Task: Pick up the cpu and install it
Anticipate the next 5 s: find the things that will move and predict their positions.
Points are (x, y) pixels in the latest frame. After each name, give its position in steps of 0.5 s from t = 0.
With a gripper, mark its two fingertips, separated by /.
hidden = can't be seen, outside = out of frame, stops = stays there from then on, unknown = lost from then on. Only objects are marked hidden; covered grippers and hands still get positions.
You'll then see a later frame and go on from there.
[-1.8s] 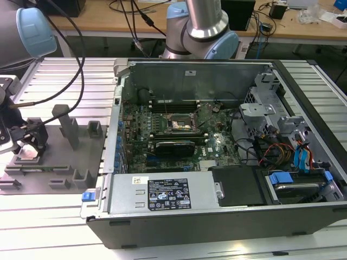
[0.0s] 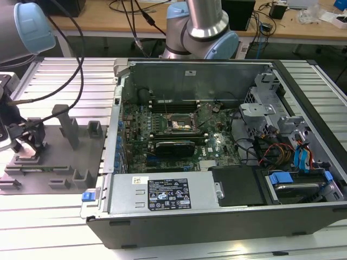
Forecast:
square silver CPU: (26, 151) (20, 143) (14, 135) (11, 132) (9, 128) (6, 124) (3, 120) (0, 115) (0, 110) hidden hidden
gripper: (39, 150)/(21, 150) (37, 147)/(18, 147) (29, 135)/(9, 135) (27, 133)/(7, 132) (24, 128)/(3, 128) (21, 124)/(0, 124) (18, 120)/outside (16, 116)/outside (14, 113)/outside (9, 106)/outside (6, 102)/outside

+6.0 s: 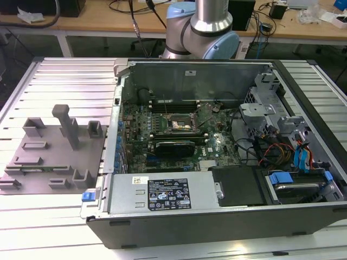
gripper: (0, 94)/outside outside outside outside outside outside outside outside outside outside (3, 76)/outside

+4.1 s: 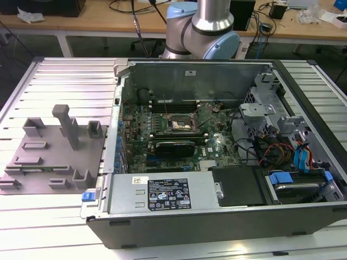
square silver CPU: hidden hidden hidden hidden (0, 75) (0, 74) (1, 74) (3, 74) (6, 74) (10, 74) (15, 74)
gripper: outside outside (4, 76)/outside (7, 76)/outside (11, 76)/outside (14, 76)/outside (17, 76)/outside (21, 76)/outside (25, 76)/outside (29, 76)/(3, 75) (35, 76)/(9, 75)

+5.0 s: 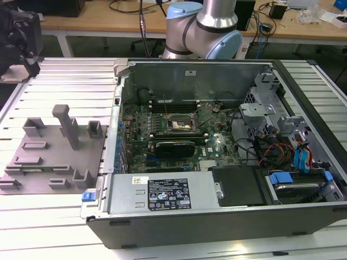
square silver CPU: (15, 74) (23, 74) (30, 74) (37, 74) (46, 74) (52, 74) (57, 74) (63, 74) (69, 74) (75, 74) (82, 74)
gripper: (35, 76)/(9, 75) (40, 76)/(14, 75) (48, 76)/(22, 75) (55, 76)/(29, 75) (61, 76)/(36, 75) (70, 76)/(44, 75) (75, 76)/(49, 75) (80, 76)/(55, 75) (86, 76)/(60, 75) (91, 76)/(65, 75) (97, 76)/(71, 75)

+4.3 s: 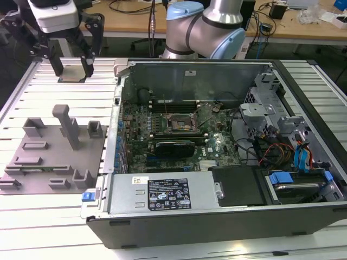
square silver CPU: (73, 74) (79, 74) (86, 74) (92, 74) (98, 74) (107, 73) (115, 73) (124, 73) (131, 73) (137, 73) (140, 73)
gripper: (88, 76)/(63, 75) (94, 76)/(69, 75) (100, 76)/(75, 75) (107, 76)/(82, 75) (113, 76)/(88, 75) (122, 76)/(98, 75) (130, 76)/(106, 75) (138, 76)/(113, 75) (144, 76)/(120, 75) (150, 76)/(126, 75) (153, 76)/(129, 75)

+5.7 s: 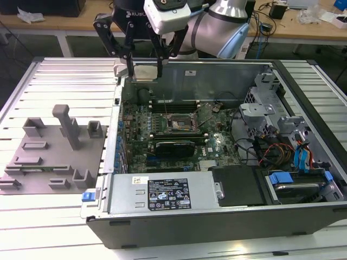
square silver CPU: (145, 73) (152, 73) (159, 73) (167, 73) (176, 73) (182, 73) (183, 74) (182, 78) (182, 82) (181, 88) (181, 92)
gripper: (158, 76)/(133, 75) (163, 76)/(139, 75) (173, 76)/(149, 75) (180, 76)/(156, 75) (188, 76)/(164, 75) (194, 76)/(170, 76) (194, 76)/(170, 76) (194, 80)/(170, 79) (193, 86)/(170, 85) (192, 91)/(170, 90) (191, 95)/(169, 94)

